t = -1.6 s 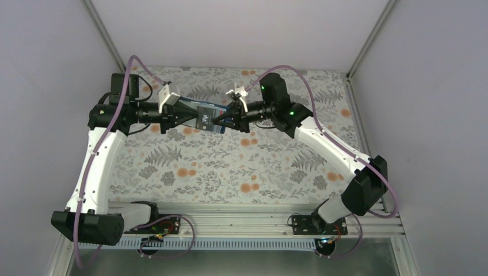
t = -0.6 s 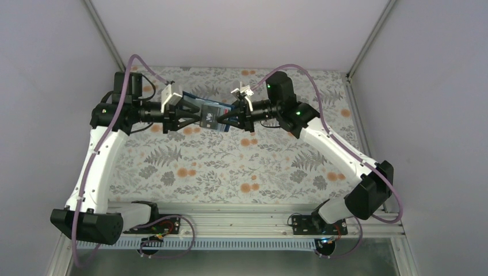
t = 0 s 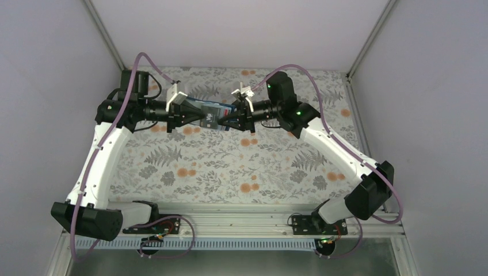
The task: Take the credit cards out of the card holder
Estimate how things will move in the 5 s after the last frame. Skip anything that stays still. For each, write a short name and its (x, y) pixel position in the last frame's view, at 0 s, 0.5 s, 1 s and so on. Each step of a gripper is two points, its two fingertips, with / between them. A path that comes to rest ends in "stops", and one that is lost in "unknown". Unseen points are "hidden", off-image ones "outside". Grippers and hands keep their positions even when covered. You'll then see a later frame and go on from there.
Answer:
blue card holder: (207, 114) (207, 114) (207, 114) (206, 115) (206, 115) (207, 116) (208, 115) (216, 108) (224, 103) (230, 106) (234, 110)
black credit card: (209, 117) (209, 117) (209, 118) (208, 118) (208, 119) (208, 119) (206, 119) (199, 114) (183, 119) (158, 150) (136, 177)
robot's left gripper: (203, 114)/(203, 114) (202, 113)/(203, 116) (202, 115)/(202, 116) (201, 116)/(201, 116) (200, 115)/(200, 116) (200, 115)/(200, 115) (196, 114)/(196, 114) (200, 118)/(200, 118) (190, 106)/(193, 111) (129, 118)/(150, 127) (113, 180)/(135, 186)
robot's right gripper: (218, 122)/(219, 116) (219, 120)/(219, 117) (219, 120)/(219, 118) (219, 121)/(219, 117) (219, 120)/(219, 118) (220, 121)/(220, 119) (225, 119)/(225, 117) (225, 120)/(225, 118) (243, 109)/(244, 108) (245, 110)/(247, 109) (242, 113)/(244, 113)

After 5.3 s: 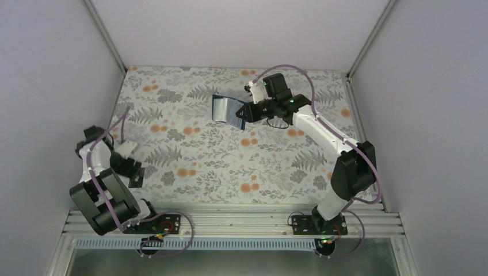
blue card holder: (229, 111) (217, 114) (209, 118) (210, 119) (210, 119) (209, 120) (209, 121) (210, 122) (209, 122) (208, 121) (208, 118)
robot's left gripper: (120, 169)/(140, 175) (182, 102)/(192, 119) (200, 113)/(202, 119) (203, 120)/(203, 120) (203, 120)/(203, 120) (203, 115)/(207, 126) (207, 121)/(207, 121) (207, 121)/(207, 121) (205, 121)/(205, 121) (204, 120)/(204, 120) (204, 115)/(206, 125)
robot's right gripper: (238, 114)/(239, 114) (228, 116)/(229, 115) (222, 121)/(223, 120) (227, 120)/(229, 115) (215, 122)/(217, 117) (212, 122)/(213, 120) (212, 123)/(214, 121) (221, 122)/(226, 113) (225, 128)/(227, 123) (218, 125)/(219, 122) (215, 122)/(216, 120)

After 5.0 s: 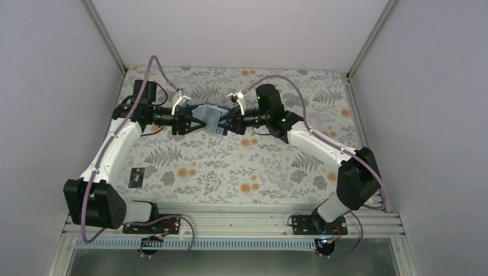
blue card holder: (207, 119) (211, 111) (212, 110) (212, 110) (212, 110) (212, 111) (210, 110) (209, 110) (209, 112) (210, 111) (204, 108)
robot's left gripper: (204, 116)/(205, 124) (204, 105)/(216, 124) (195, 98)/(208, 112) (177, 93)/(190, 104) (150, 80)/(167, 92) (208, 107)/(210, 112) (204, 112)/(205, 115) (207, 114)/(208, 116) (207, 117)/(207, 117) (207, 117)/(207, 117) (201, 113)/(201, 113)
robot's right gripper: (215, 122)/(215, 121) (213, 110)/(215, 109) (215, 113)/(217, 112) (216, 116)/(217, 115) (219, 113)/(221, 112) (218, 114)/(219, 113) (216, 112)/(218, 111) (215, 115)/(216, 113) stops

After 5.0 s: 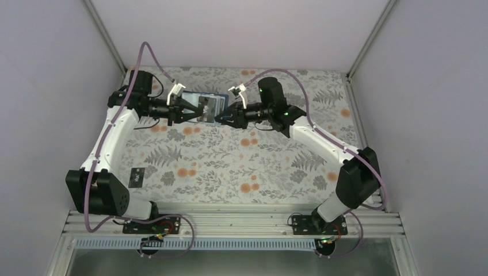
blue card holder: (204, 108) (204, 109) (204, 110) (209, 107) (217, 108) (221, 110) (219, 108) (217, 104) (217, 105) (216, 106) (211, 108)
black credit card: (207, 109) (206, 111) (206, 111) (193, 108) (161, 134) (139, 162) (135, 174) (137, 173) (137, 176) stops
robot's left gripper: (201, 113)/(201, 113) (201, 112)/(202, 115) (200, 113)/(200, 113) (196, 113)/(196, 113) (149, 133)/(149, 133) (135, 174)/(135, 174) (131, 178)/(131, 178) (135, 177)/(135, 177) (134, 180)/(134, 180) (129, 180)/(133, 179) (116, 161)/(126, 161)
robot's right gripper: (216, 118)/(218, 115) (216, 117)/(216, 116) (216, 117)/(216, 116) (218, 117)/(219, 116) (231, 115)/(232, 114) (231, 117)/(232, 117) (229, 115)/(230, 115) (226, 111)/(227, 111) (226, 112)/(227, 112) stops

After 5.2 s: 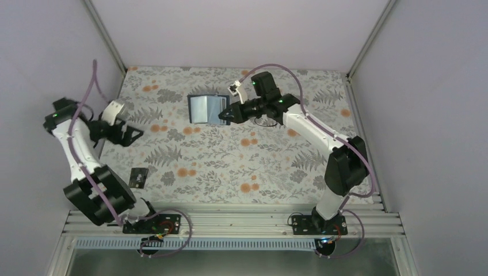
blue card holder: (209, 109) (210, 110) (212, 110) (213, 110) (214, 110) (217, 111) (219, 115) (219, 115) (219, 117) (218, 110) (216, 105)
robot's left gripper: (125, 124)/(142, 134) (191, 104)/(197, 119) (204, 105)/(210, 118) (211, 110)/(216, 123) (213, 115)/(215, 119) (216, 120)/(216, 121) (216, 123)/(216, 124) (216, 124)/(216, 125) (216, 124)/(216, 125) (210, 108)/(217, 126) (188, 92)/(205, 108)
robot's right gripper: (220, 116)/(221, 116) (223, 115)/(223, 115) (223, 117)/(224, 116) (221, 118)/(222, 117) (221, 117)/(222, 116) (224, 120)/(228, 114) (228, 120)/(232, 113) (229, 123)/(232, 118) (224, 124)/(225, 120) (223, 114)/(224, 114) (221, 114)/(222, 113)

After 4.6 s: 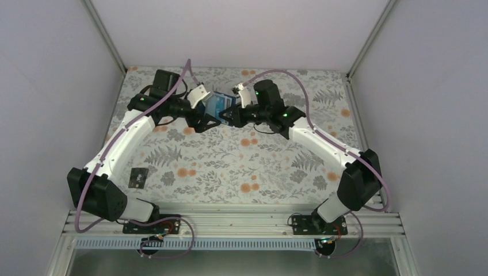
blue card holder: (218, 108) (216, 104) (219, 99) (213, 104) (208, 104) (208, 107) (209, 112) (208, 115) stops
teal credit card: (219, 107) (219, 106) (224, 100) (213, 104) (210, 106) (210, 109) (210, 115) (210, 118) (211, 119) stops
robot's left gripper: (209, 104)/(220, 122) (175, 90)/(194, 104) (182, 85)/(193, 100) (209, 113)/(211, 116) (201, 106)/(203, 109) (205, 111)/(205, 111) (205, 118)/(205, 118) (205, 120)/(205, 120) (202, 117)/(202, 120) (203, 115)/(203, 115) (206, 117)/(206, 120)
robot's right gripper: (220, 114)/(222, 113) (222, 112)/(223, 112) (226, 106)/(228, 105) (214, 111)/(215, 110) (211, 113)/(212, 112) (213, 114)/(214, 113) (215, 119)/(219, 111) (219, 114)/(219, 113) (220, 117)/(221, 116) stops

